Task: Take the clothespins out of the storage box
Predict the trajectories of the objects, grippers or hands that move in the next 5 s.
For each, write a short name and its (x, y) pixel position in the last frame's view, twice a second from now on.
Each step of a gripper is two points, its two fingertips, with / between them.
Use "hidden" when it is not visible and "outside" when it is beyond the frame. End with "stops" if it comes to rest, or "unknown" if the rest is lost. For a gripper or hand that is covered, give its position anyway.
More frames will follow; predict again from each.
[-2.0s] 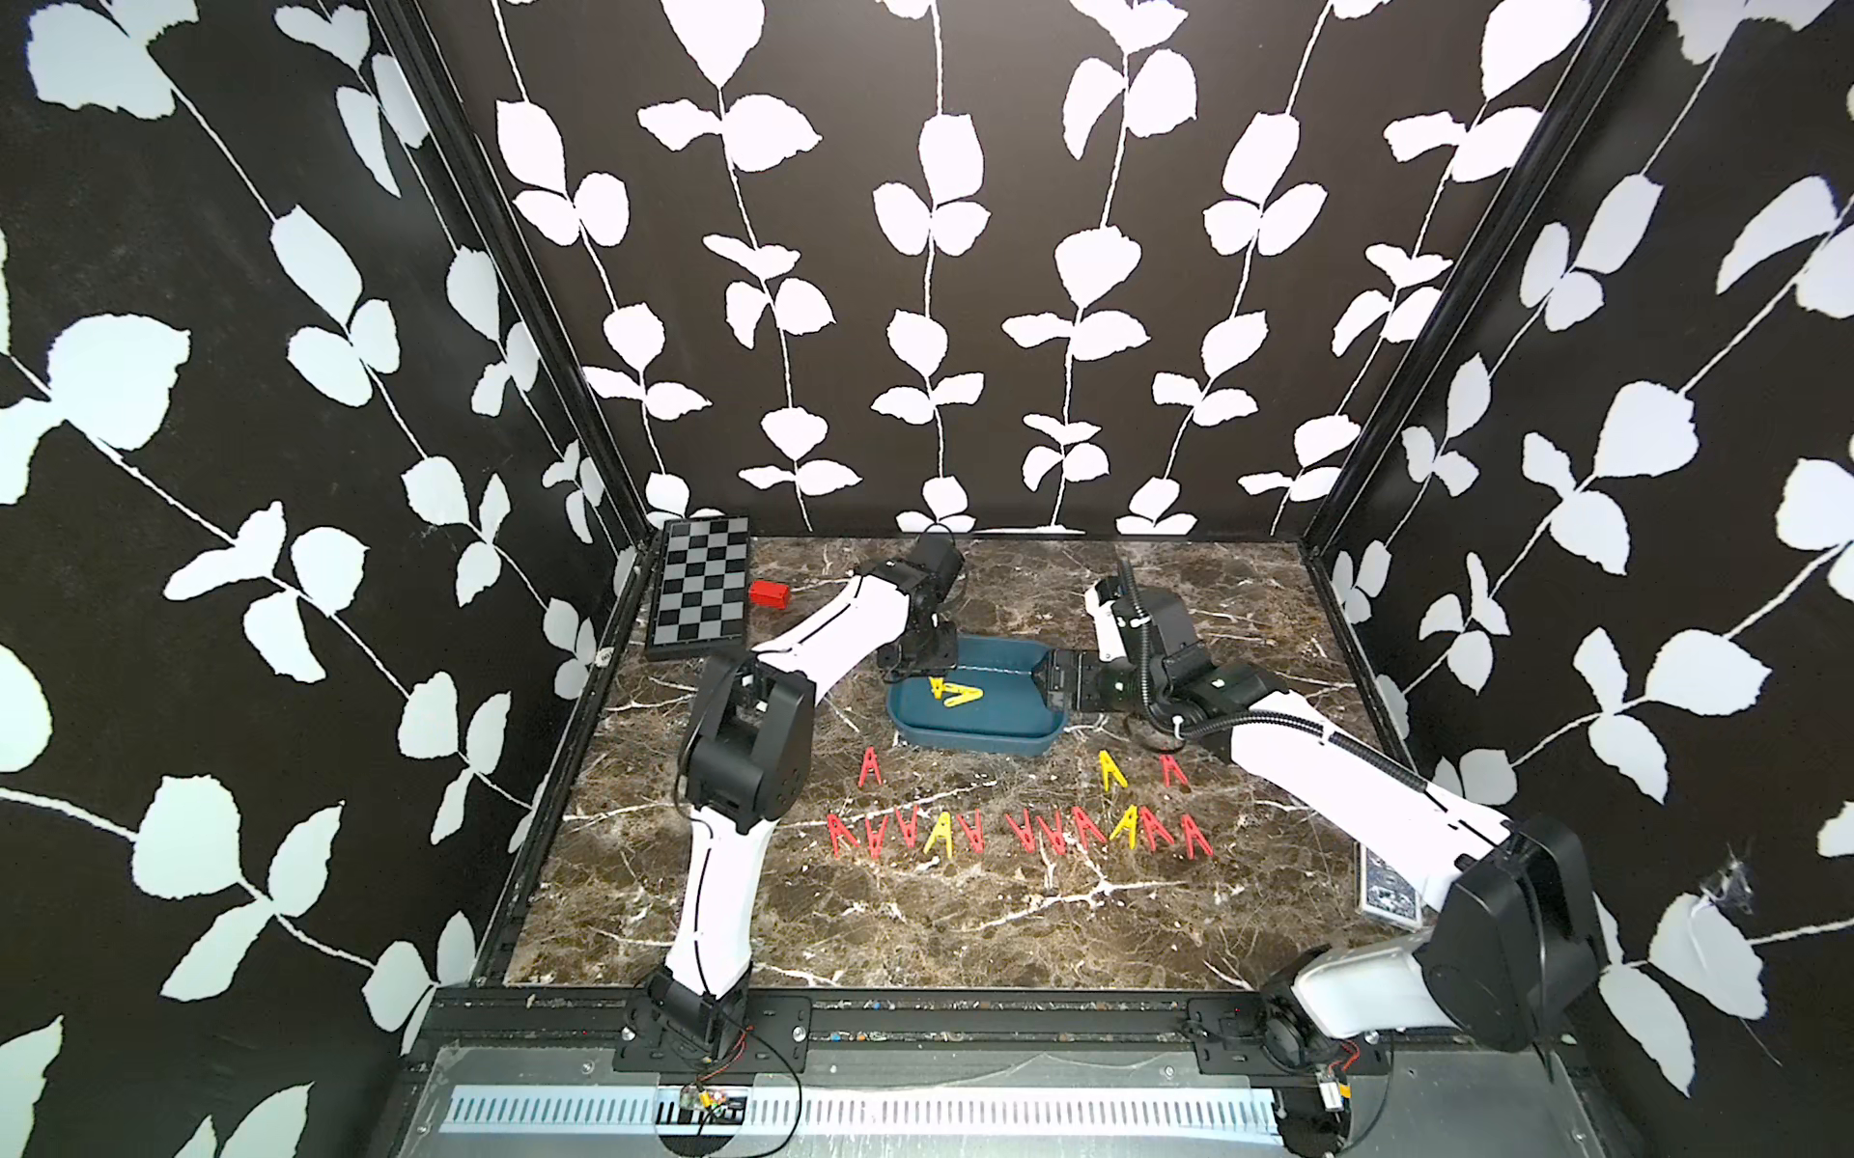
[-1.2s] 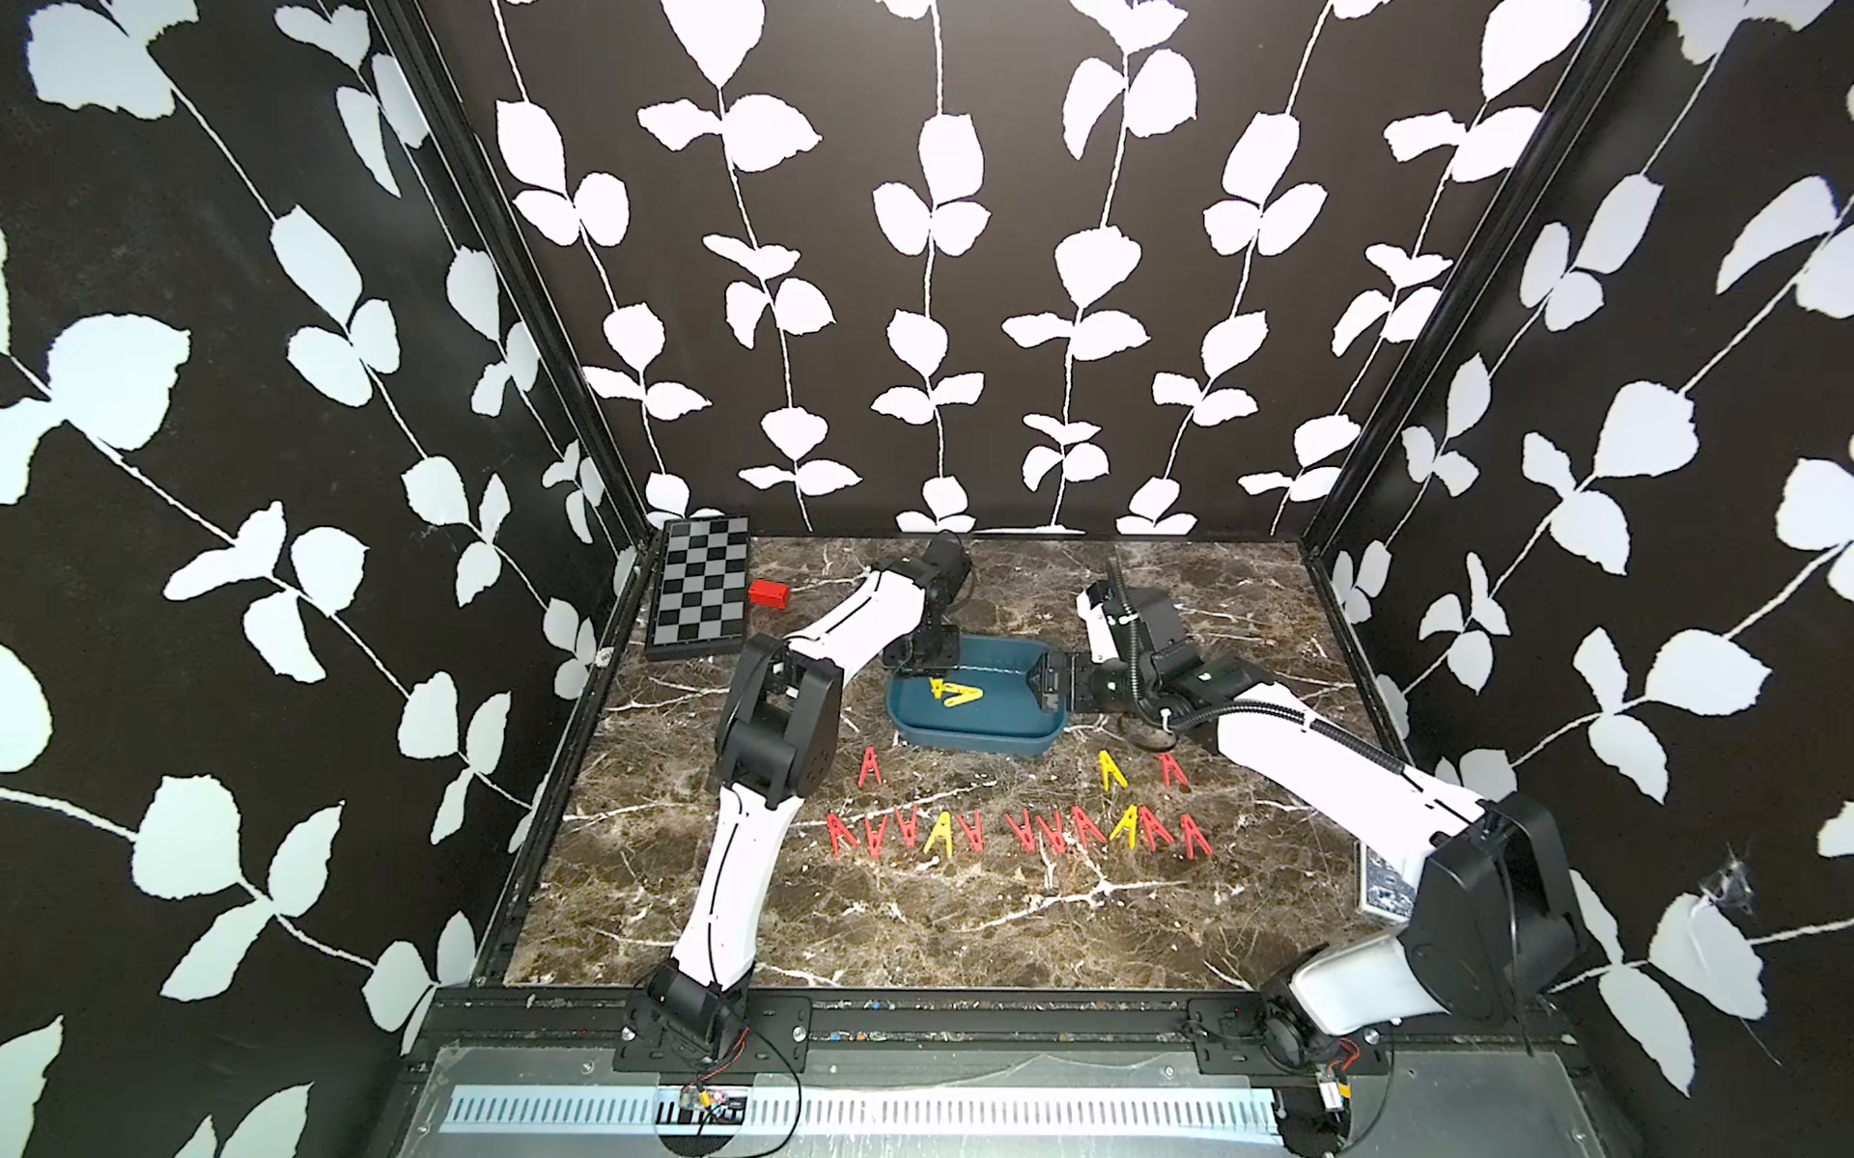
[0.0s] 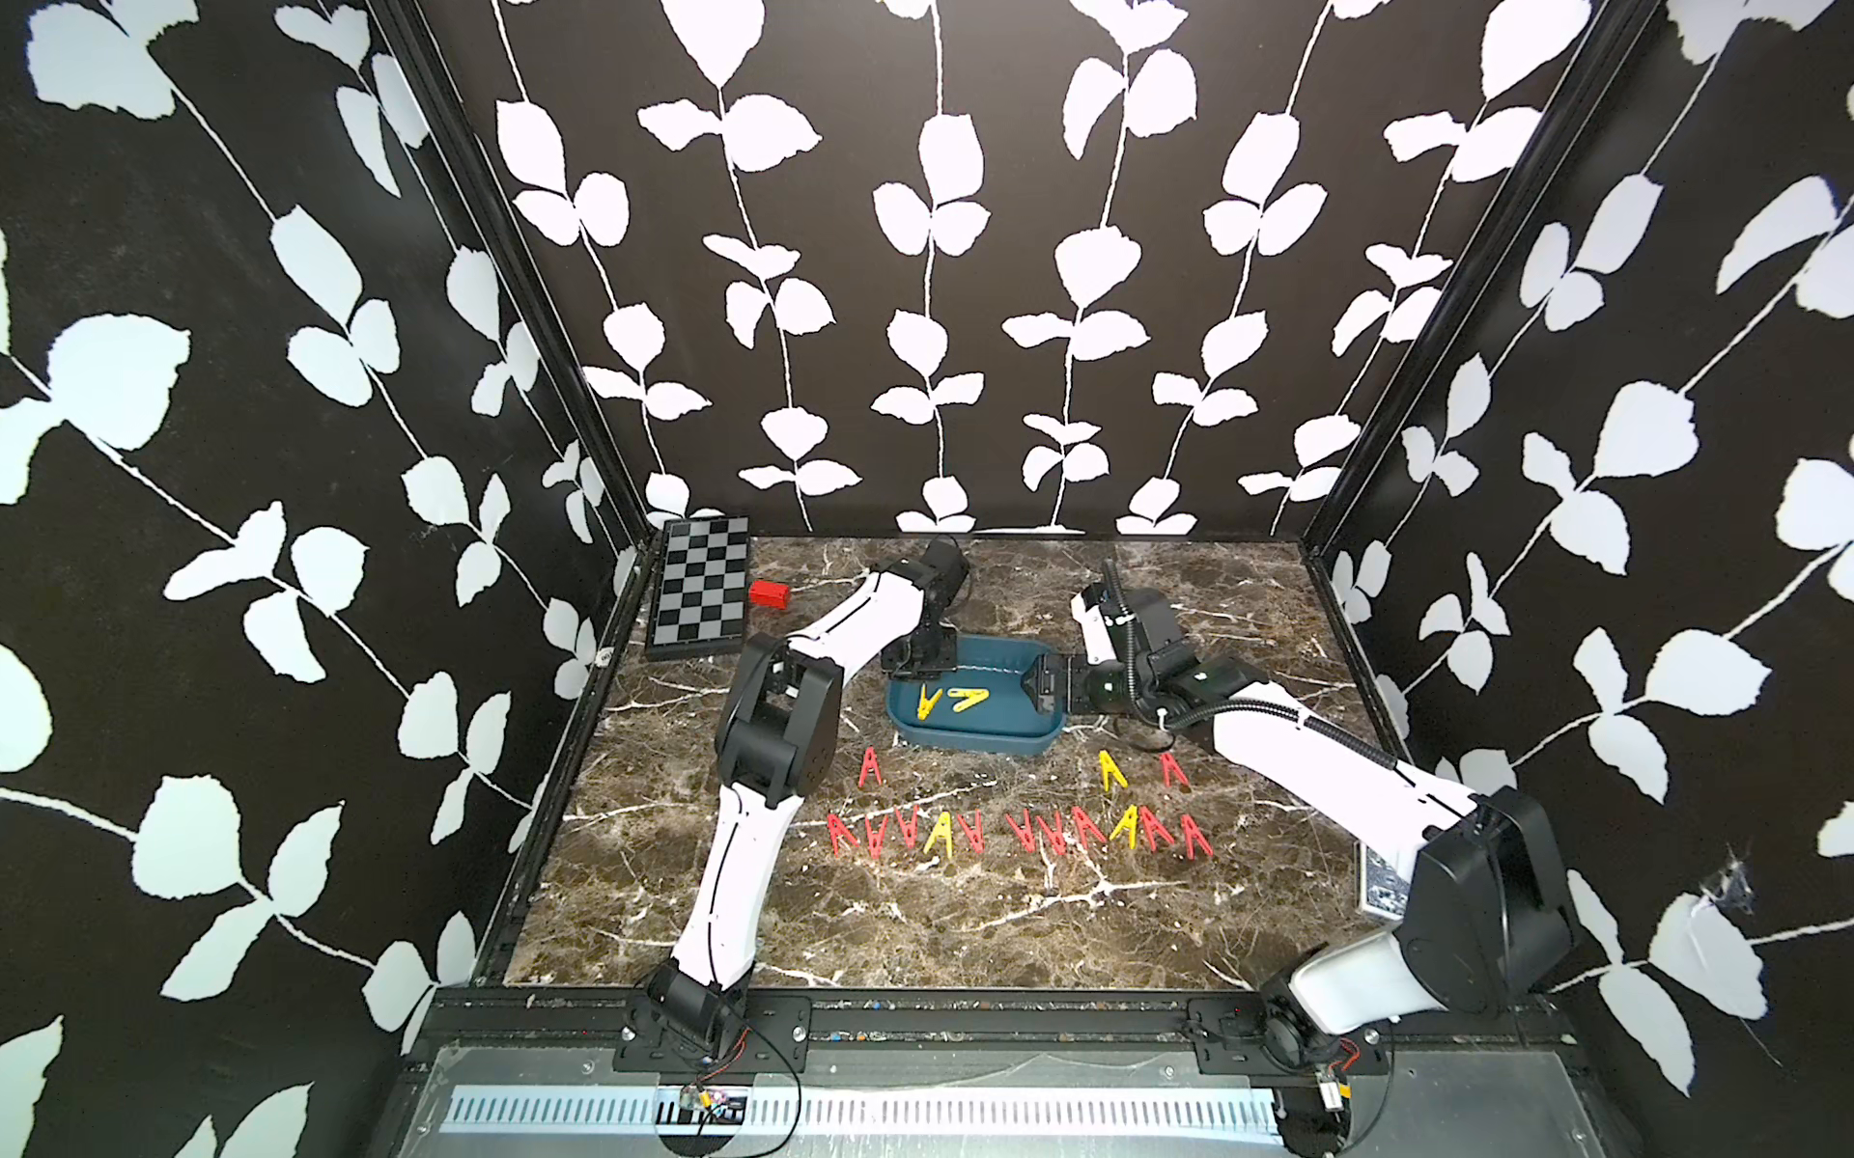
yellow clothespin: (927, 703) (924, 706) (921, 701) (918, 692) (924, 721) (930, 750) (936, 779) stops
left gripper: (921, 680)/(938, 680) (916, 698)/(936, 698) (916, 695)/(930, 695) (913, 683)/(927, 683) (917, 712)/(933, 712) (922, 741)/(939, 741) (927, 770)/(944, 770) (922, 741)/(942, 736) (918, 715)/(928, 696) (916, 692)/(916, 660) (918, 683)/(915, 651)
right gripper: (1040, 706)/(1028, 677) (1037, 709)/(1025, 680) (1037, 712)/(1025, 683) (1034, 724)/(1023, 695) (1034, 732)/(1023, 703) (1034, 741)/(1023, 712) (1034, 750)/(1023, 721) (1010, 723)/(998, 694) (989, 708)/(978, 685) (972, 698)/(959, 681) (965, 697)/(951, 683)

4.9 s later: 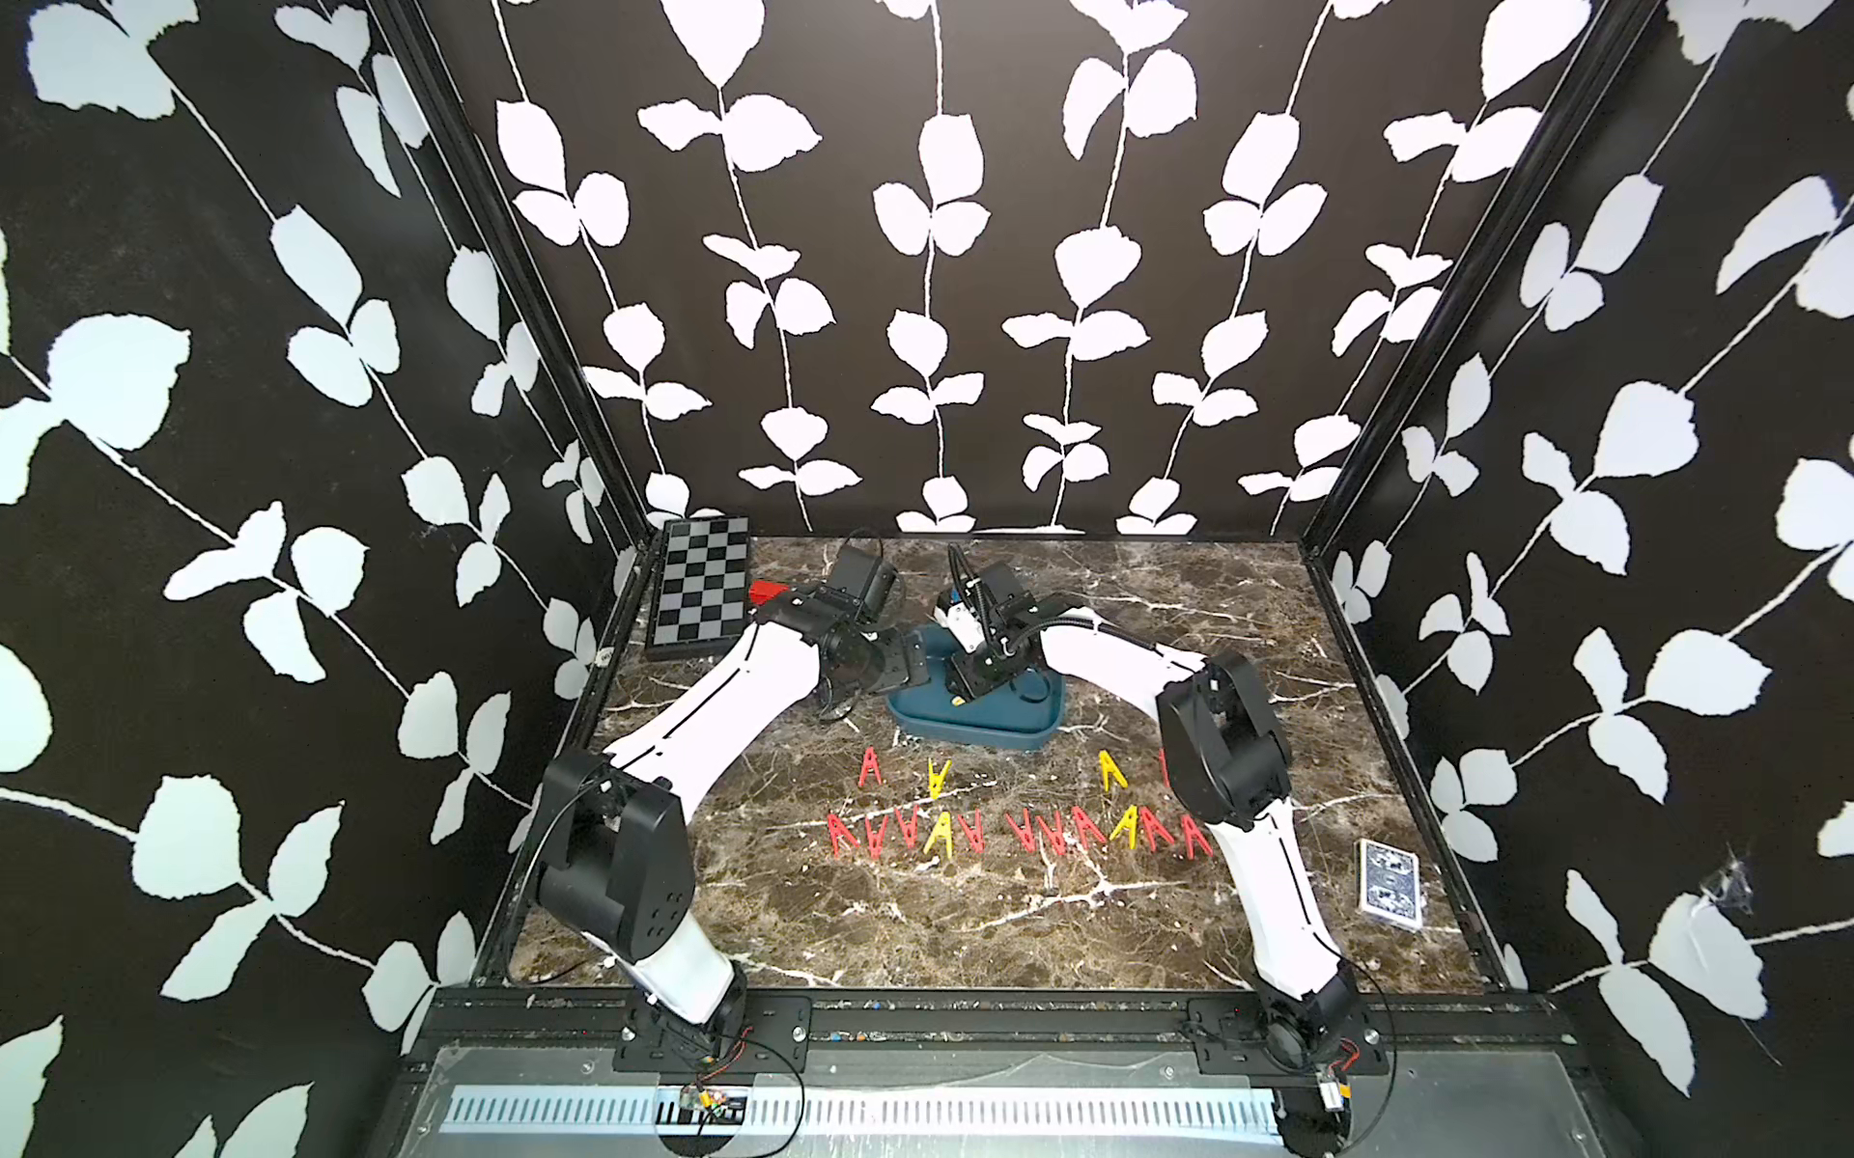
yellow clothespin: (965, 692) (965, 692) (966, 685) (970, 669) (997, 715) (1019, 772) stops
right gripper: (965, 698)/(950, 683) (966, 696)/(954, 683) (970, 688)/(958, 677) (976, 672)/(965, 663) (1001, 717)/(989, 708) (1023, 772)/(1011, 763) (1023, 779)/(1010, 770) (1024, 776)/(1008, 768) (1031, 761)/(1011, 748) (1028, 735)/(1022, 704) (1025, 721)/(1020, 692)

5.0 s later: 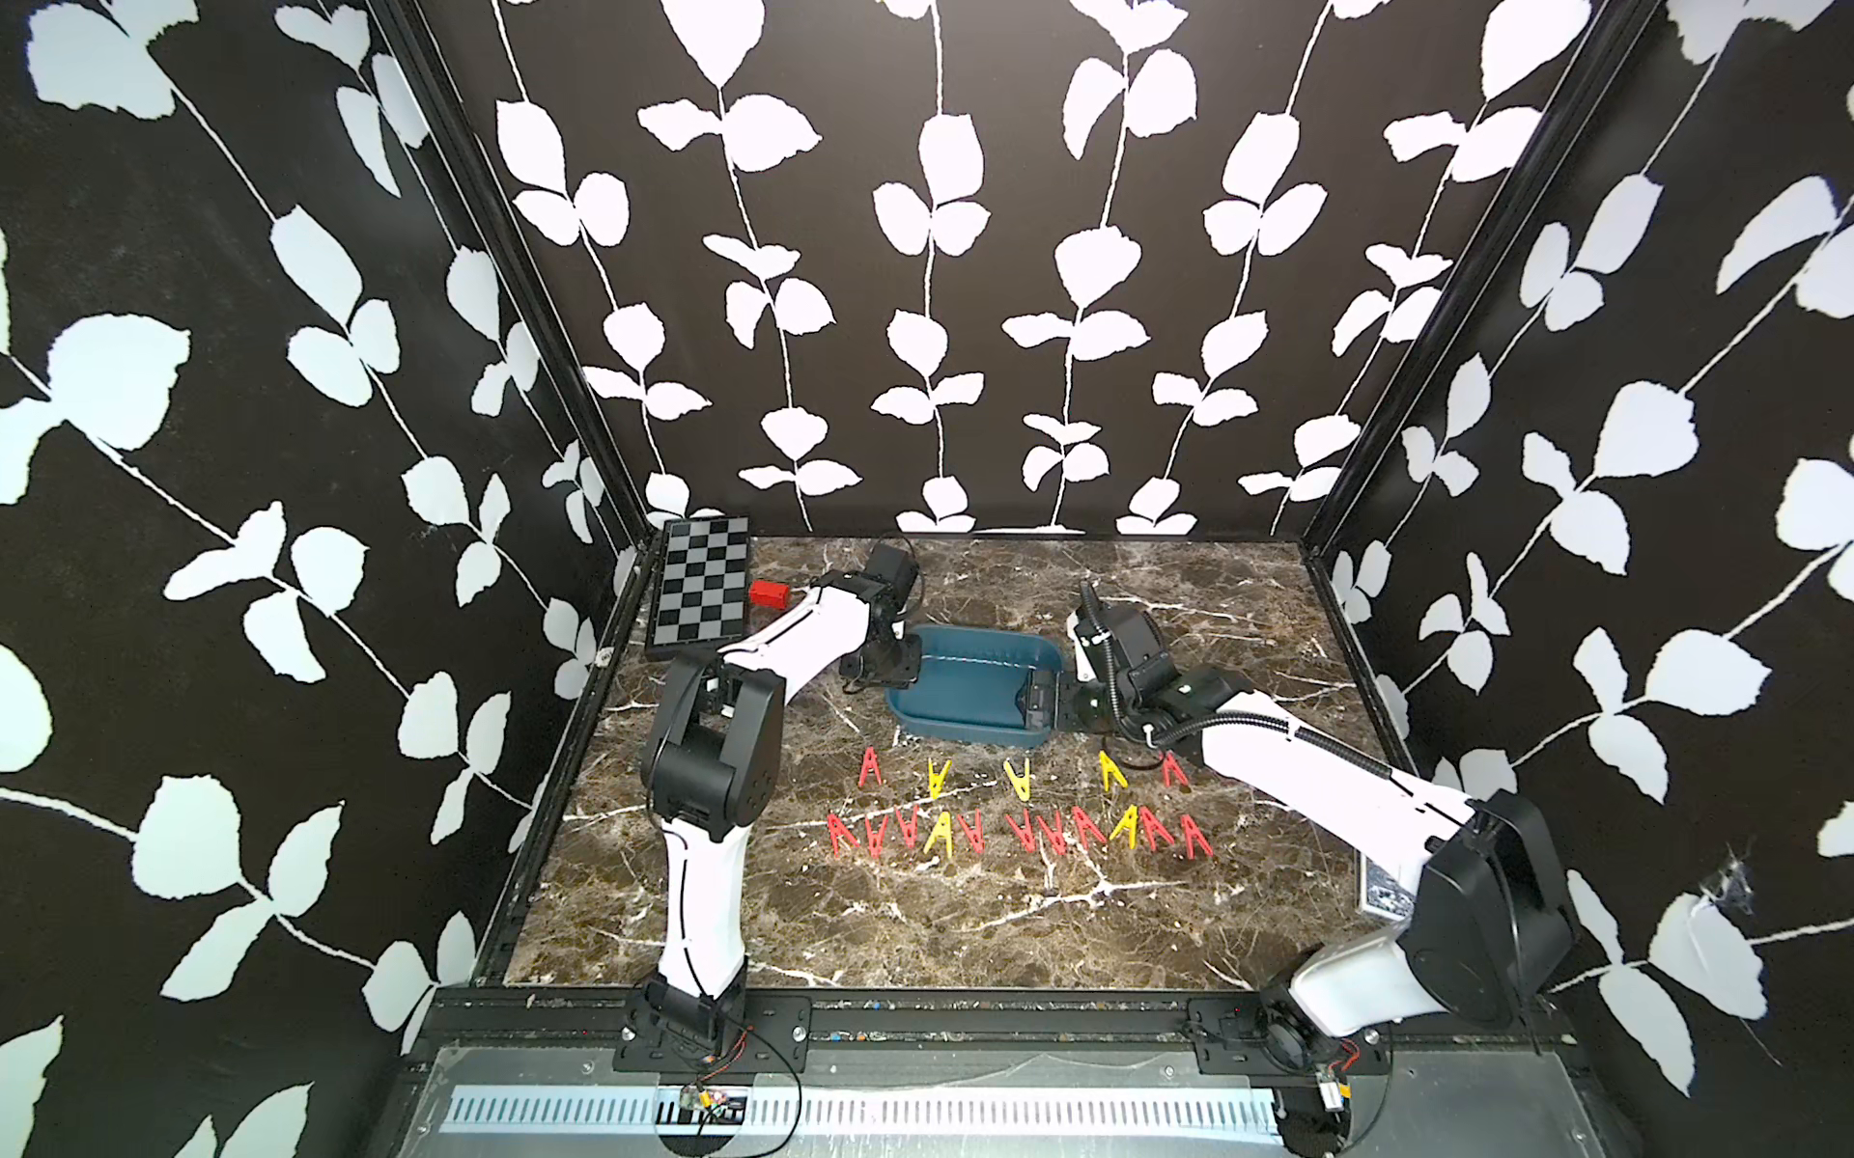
teal storage box: (976, 686) (983, 678) (986, 658) (985, 649) (981, 662) (991, 685) stops
left gripper: (907, 683)/(916, 663) (906, 670)/(914, 657) (899, 660)/(911, 647) (894, 658)/(908, 645) (896, 660)/(908, 648) (913, 685)/(924, 669) (904, 645)/(908, 620) (836, 666)/(836, 635) (767, 716)/(767, 685) (778, 739)/(778, 709) (791, 730)/(791, 698)
right gripper: (1025, 721)/(1020, 692) (1027, 720)/(1021, 691) (1032, 712)/(1026, 683) (1038, 703)/(1032, 674) (1041, 701)/(1036, 672) (1047, 701)/(1044, 672) (1106, 701)/(1105, 672) (1164, 714)/(1164, 684) (1201, 734)/(1201, 703) stops

